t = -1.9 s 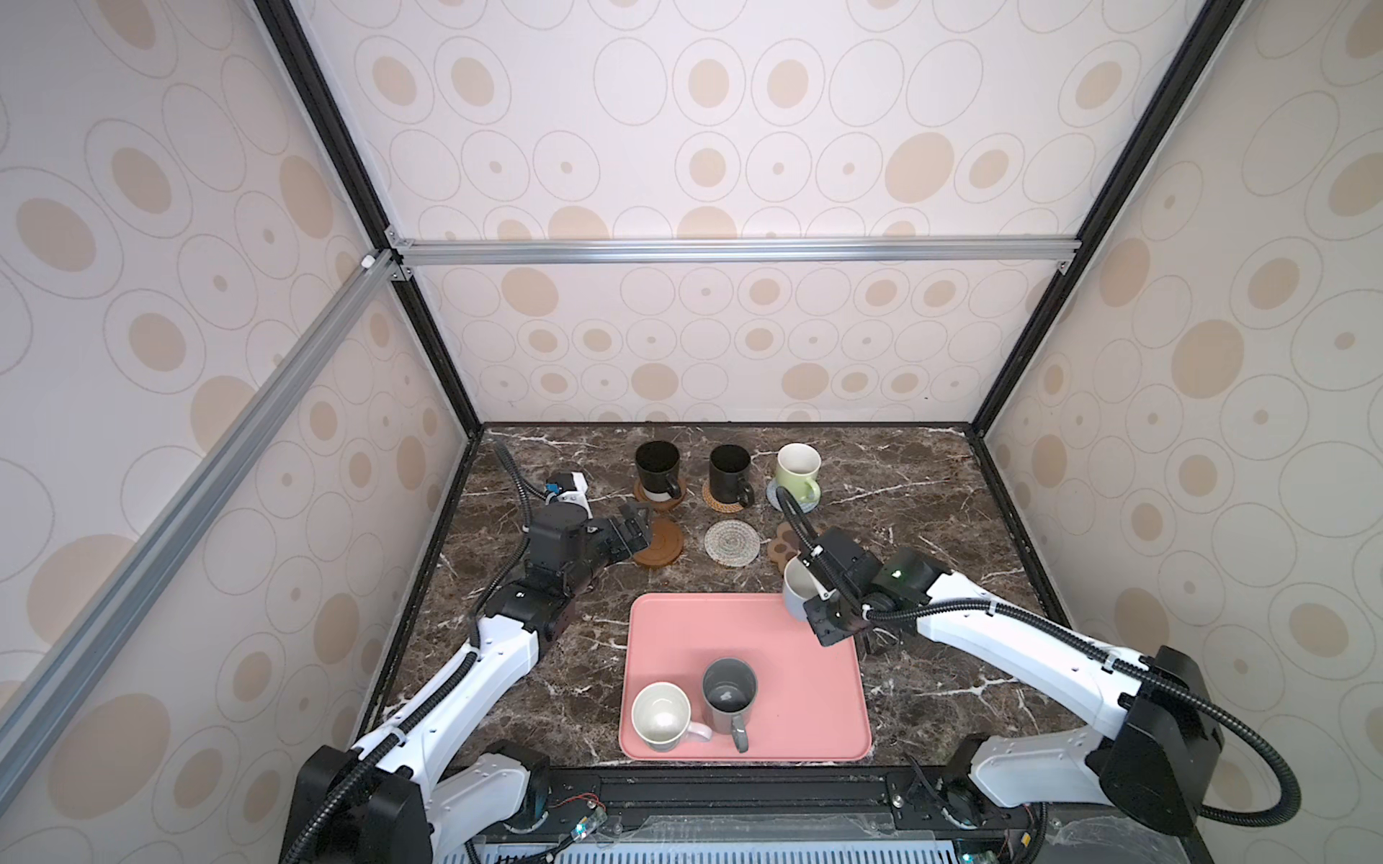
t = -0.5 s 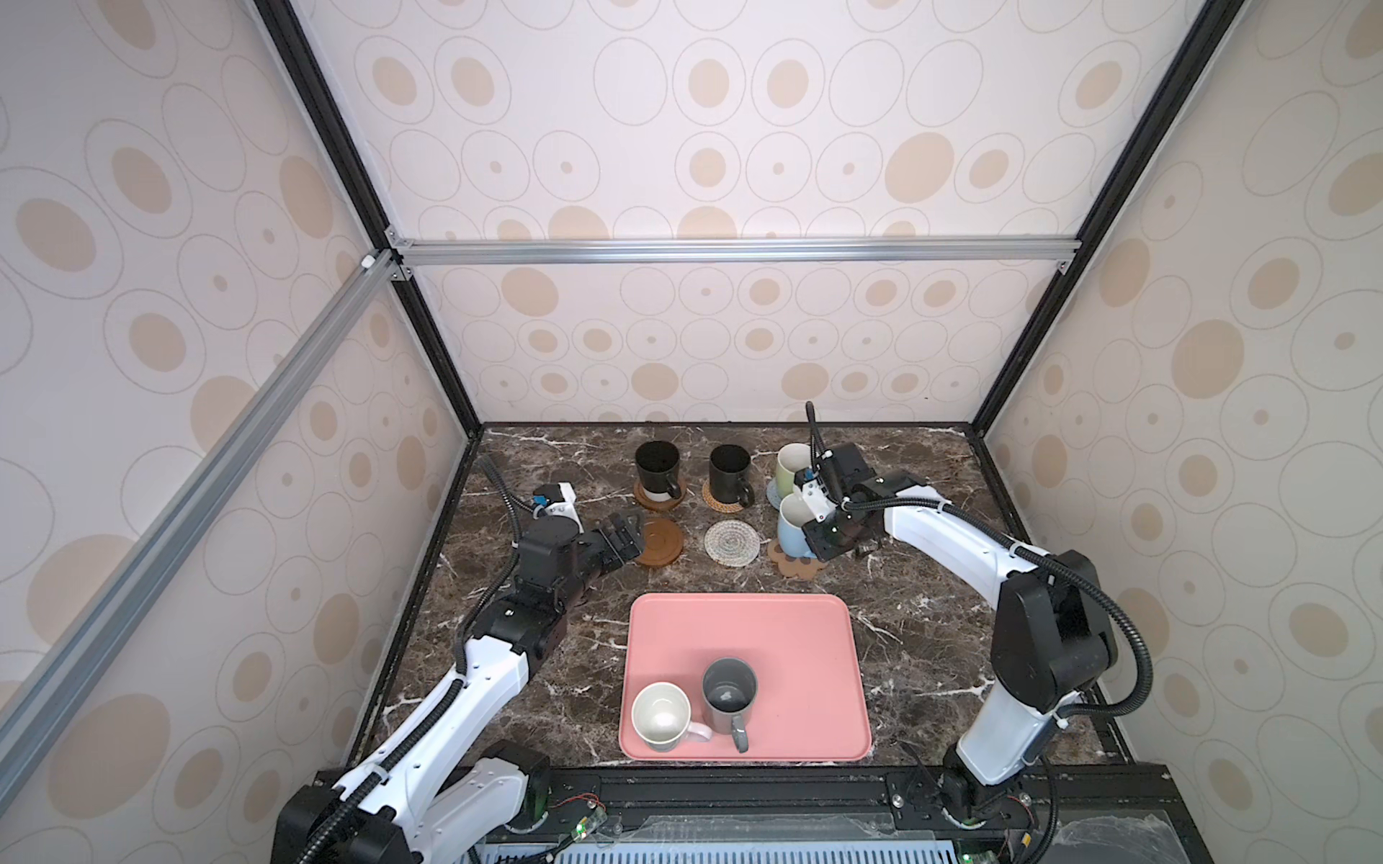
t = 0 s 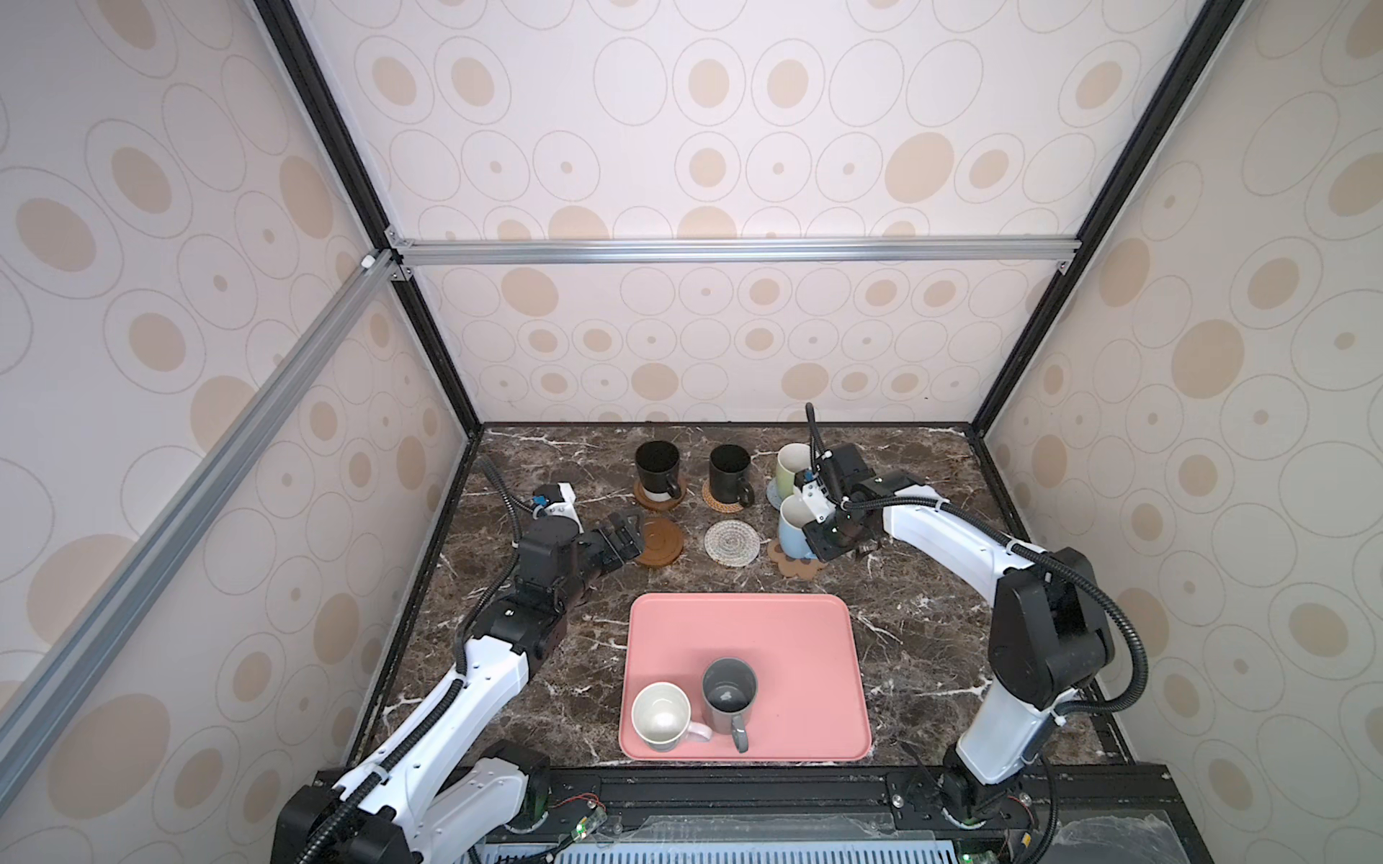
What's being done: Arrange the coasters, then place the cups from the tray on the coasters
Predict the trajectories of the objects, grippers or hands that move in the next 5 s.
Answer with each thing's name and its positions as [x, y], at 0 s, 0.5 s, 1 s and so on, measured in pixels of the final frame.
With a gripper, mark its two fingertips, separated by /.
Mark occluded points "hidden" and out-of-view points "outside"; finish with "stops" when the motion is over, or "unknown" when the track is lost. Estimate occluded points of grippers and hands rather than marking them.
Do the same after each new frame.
robot's right gripper: [814, 544]/[819, 542] [813, 544]/[818, 541] [812, 548]/[818, 545] [808, 550]/[822, 545] [806, 548]/[821, 544] [807, 551]/[822, 548] [815, 544]/[833, 541] [825, 542]/[845, 539] [817, 565]/[837, 562] [807, 580]/[828, 576] [777, 633]/[797, 625]

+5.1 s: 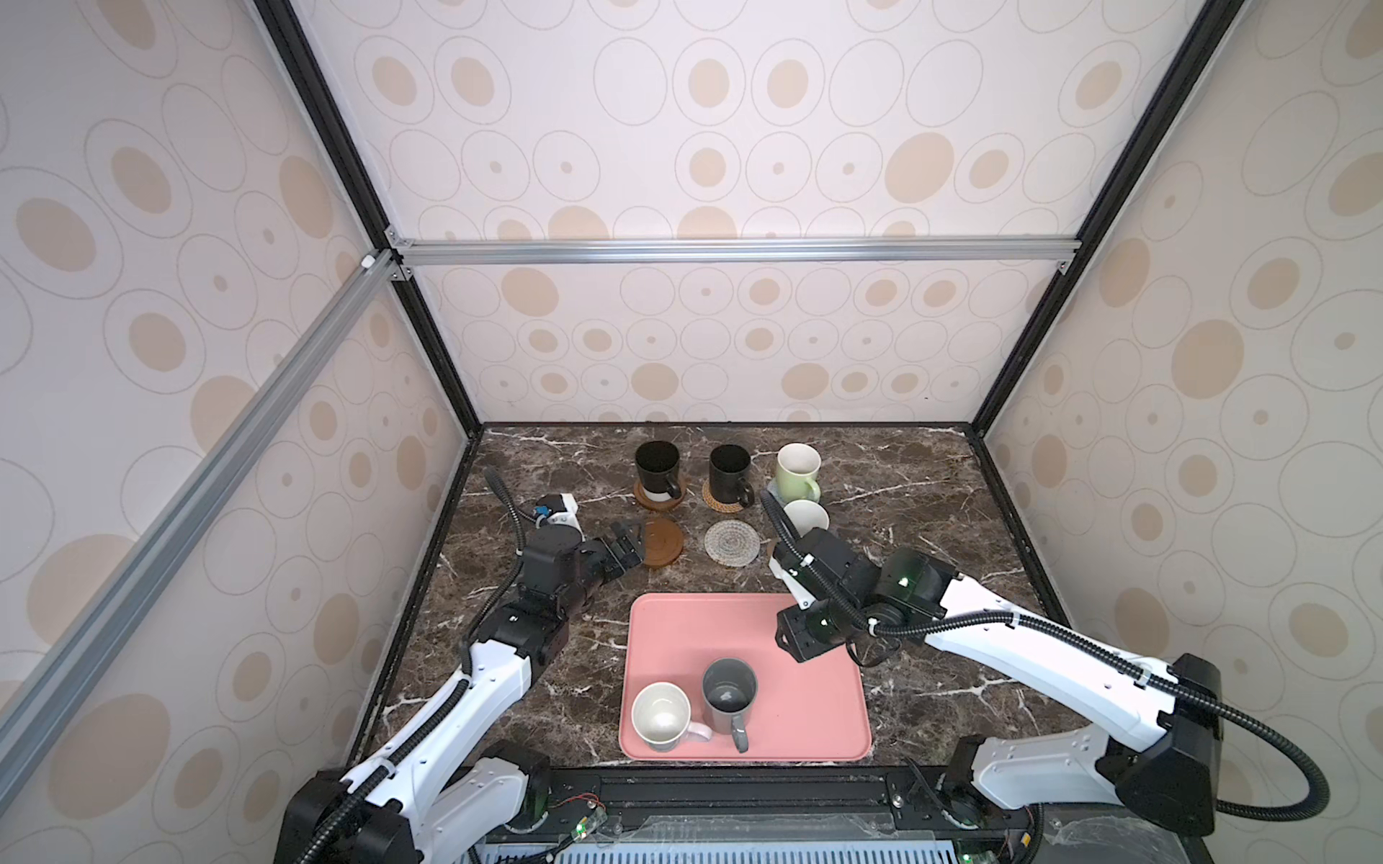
robot's right gripper: [774, 640]/[795, 632] [757, 693]/[779, 680] [735, 726]/[761, 706] [724, 731]/[752, 709] [726, 727]/[754, 706] [736, 714]/[763, 695] [732, 713]/[753, 698] [733, 712]/[749, 699] [735, 704]/[742, 698] [735, 703]/[742, 697] [742, 694]/[748, 688]

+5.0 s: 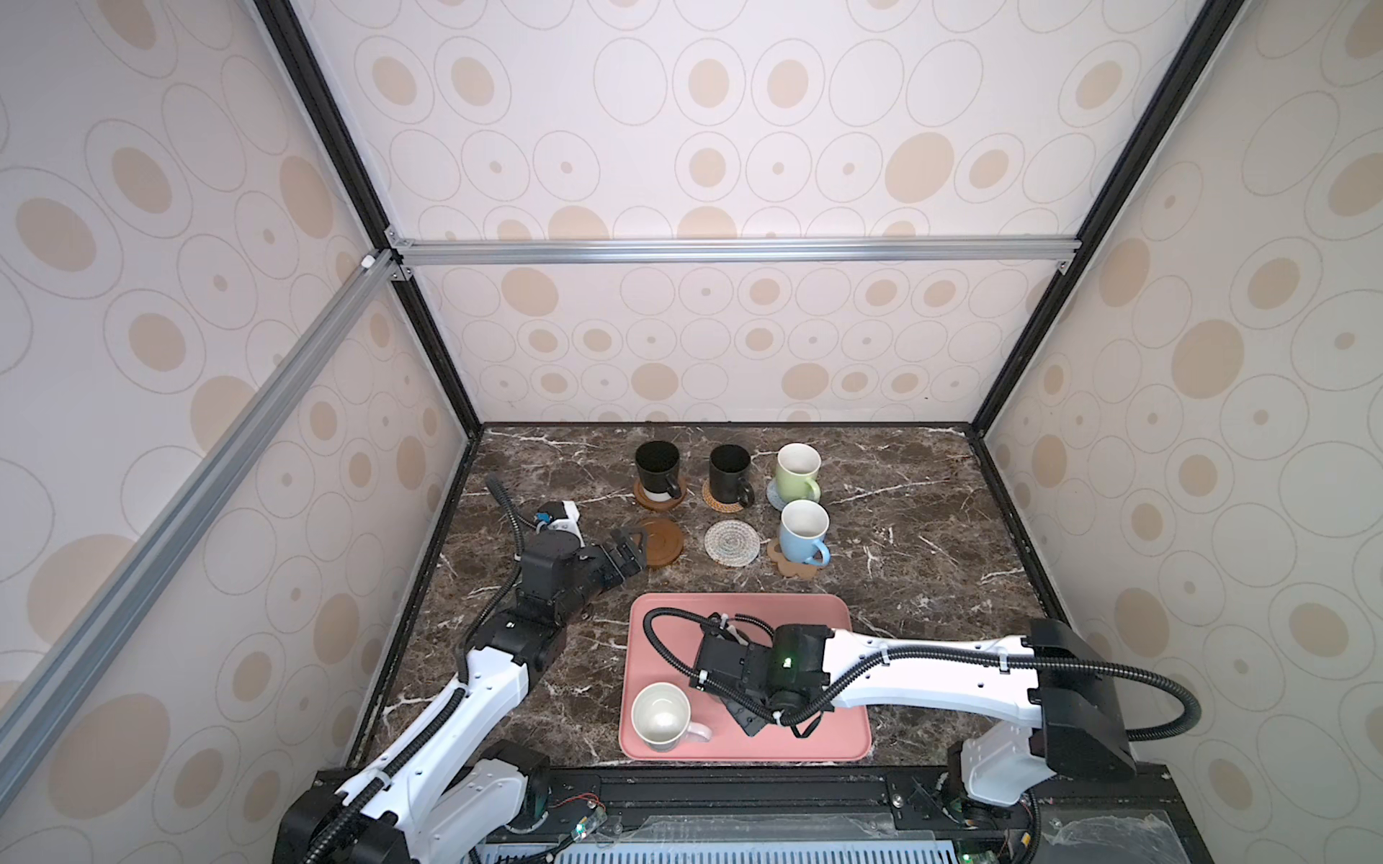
gray mug: [733, 689] [739, 658] [742, 623] [737, 585] [734, 555] [733, 535] stops
robot's right gripper: [741, 695]/[747, 690] [749, 674]/[755, 670] [758, 639]/[765, 635] [750, 607]/[756, 604] [742, 575]/[748, 572] [740, 554]/[746, 551] stops

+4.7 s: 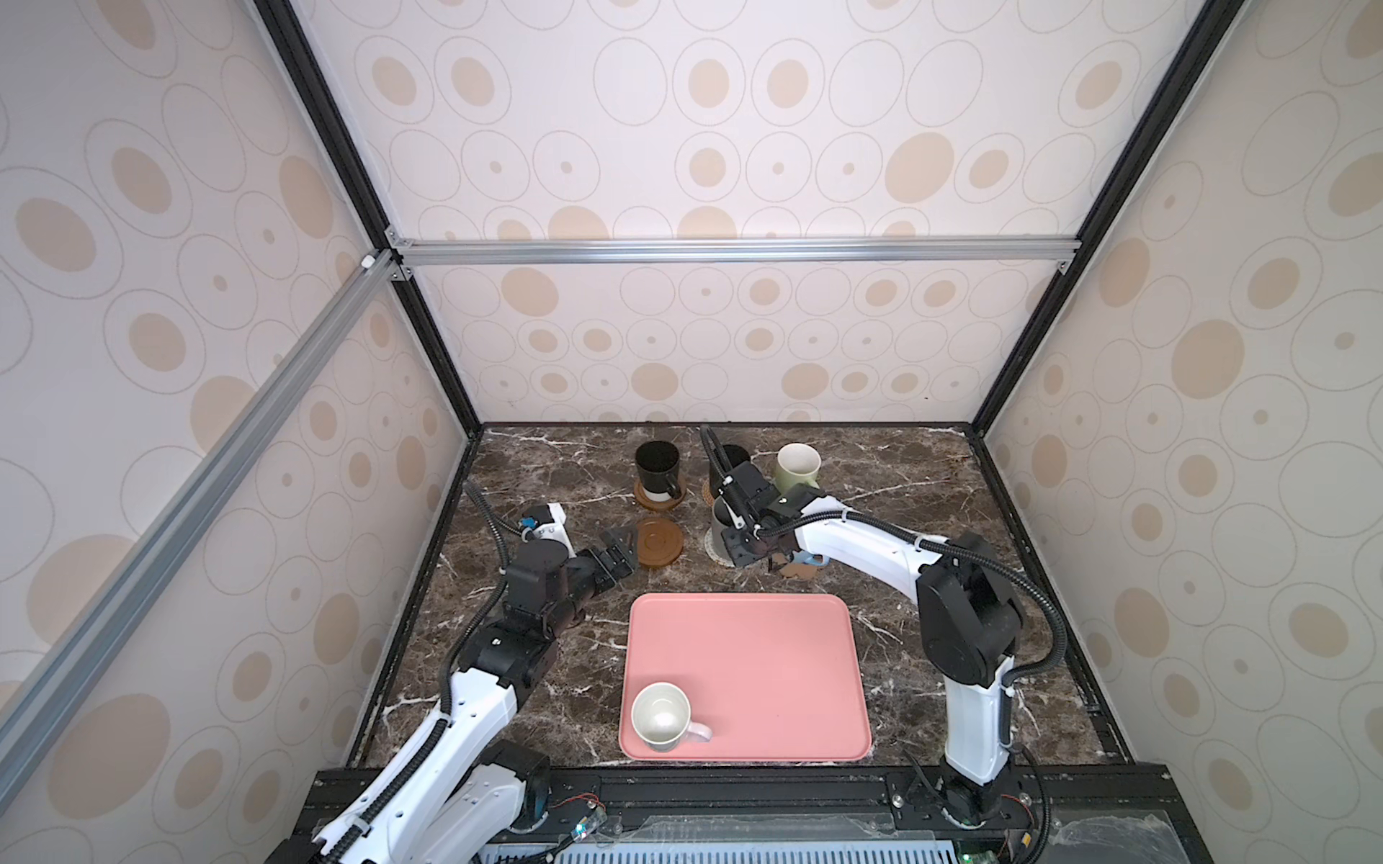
robot's left gripper: [591, 553]/[633, 529] [590, 556]/[632, 532] [590, 557]/[632, 532] [590, 557]/[632, 532] [589, 557]/[631, 532] [588, 557]/[631, 533] [588, 557]/[631, 533] [583, 540]/[630, 514] [628, 562]/[679, 543] [694, 669]/[753, 655] [690, 746]/[745, 725]
robot's right gripper: [737, 543]/[747, 539] [736, 548]/[744, 545] [735, 550]/[743, 547] [737, 549]/[750, 544] [738, 544]/[745, 541] [736, 545]/[742, 542] [735, 548]/[749, 541] [739, 540]/[756, 531] [756, 516]/[777, 506] [795, 503]/[816, 496] [794, 505]/[815, 498]

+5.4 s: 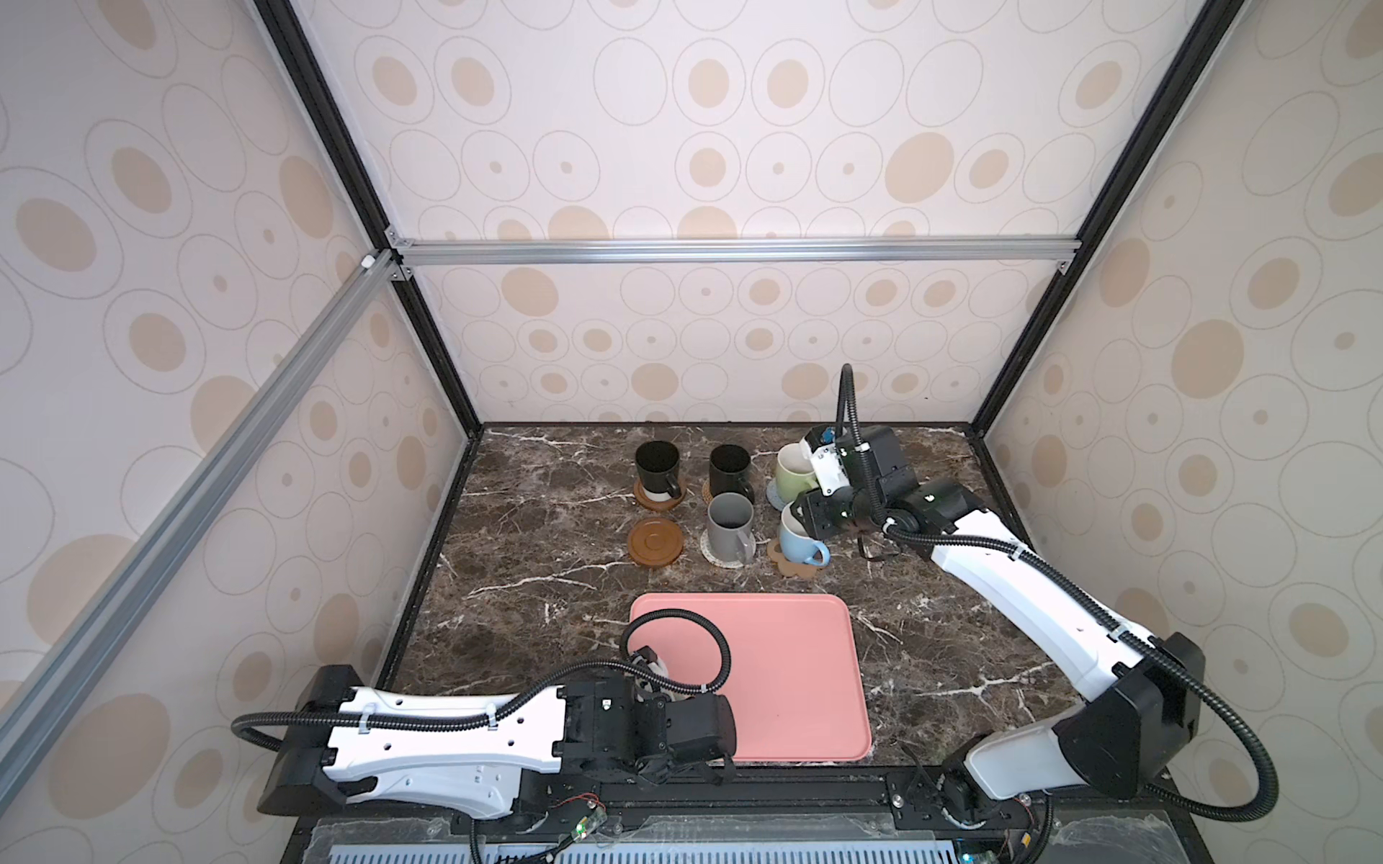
robot's left gripper: [672, 756]/[721, 729] [674, 746]/[721, 718] [662, 737]/[708, 711] [657, 729]/[695, 710] [657, 727]/[686, 714] [661, 724]/[680, 716] [660, 715]/[671, 711] [667, 705]/[677, 701] [663, 685]/[674, 682] [655, 640]/[665, 637] [653, 586]/[663, 583]

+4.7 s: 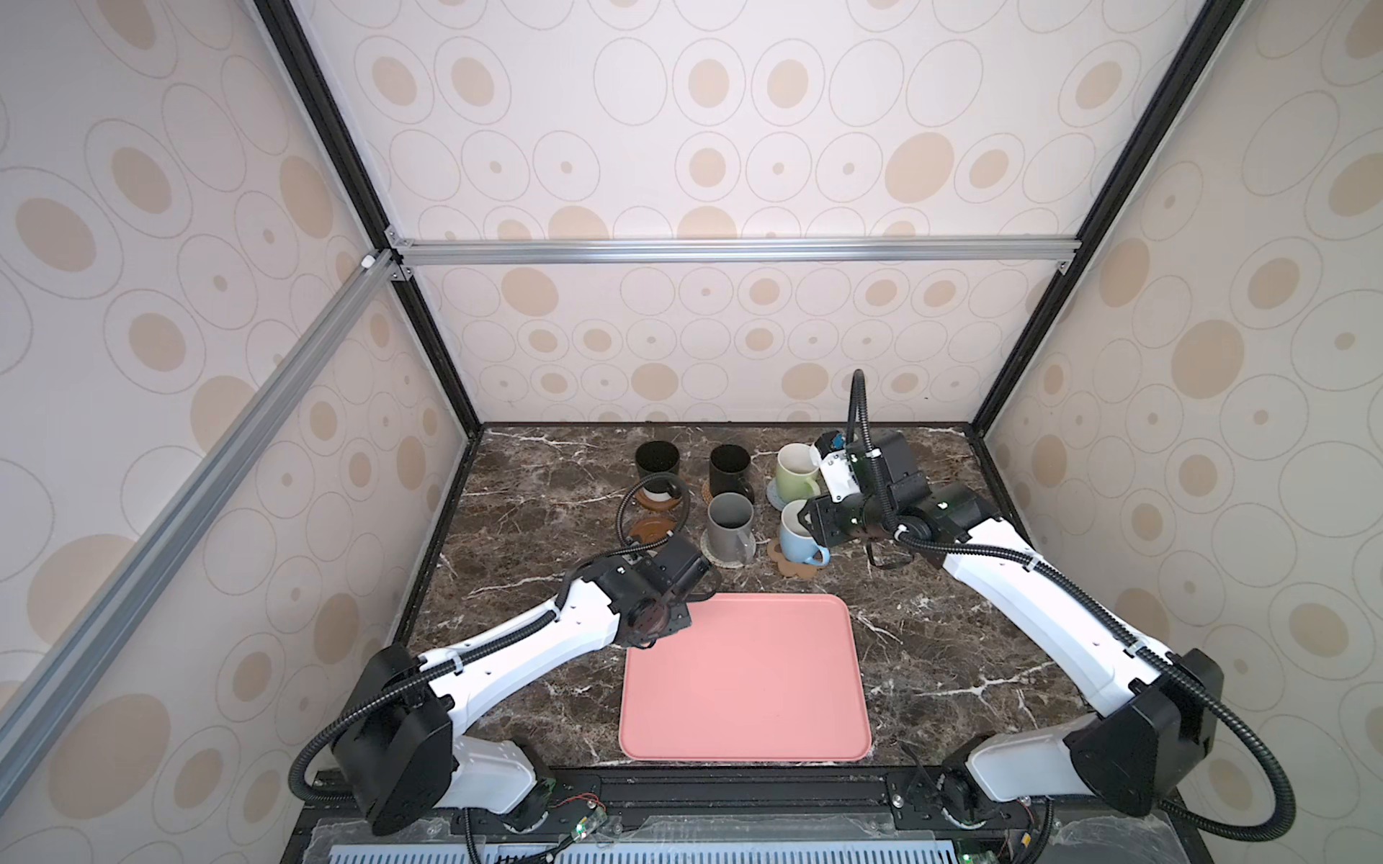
robot's left gripper: [653, 620]/[663, 616] [654, 570]/[663, 567] [656, 559]/[665, 556] [657, 555]/[665, 552] [653, 554]/[670, 548] [653, 549]/[673, 542] [653, 547]/[668, 541] [659, 547]/[670, 542] [661, 549]/[677, 541] [659, 539]/[682, 527] [636, 522]/[674, 509]
robot's right gripper: [800, 514]/[821, 508] [805, 518]/[826, 512] [809, 523]/[830, 516] [810, 523]/[831, 516] [811, 522]/[832, 515] [812, 522]/[833, 515] [812, 522]/[833, 515] [812, 522]/[833, 515] [814, 524]/[835, 517] [817, 522]/[838, 515] [844, 515]/[870, 510]

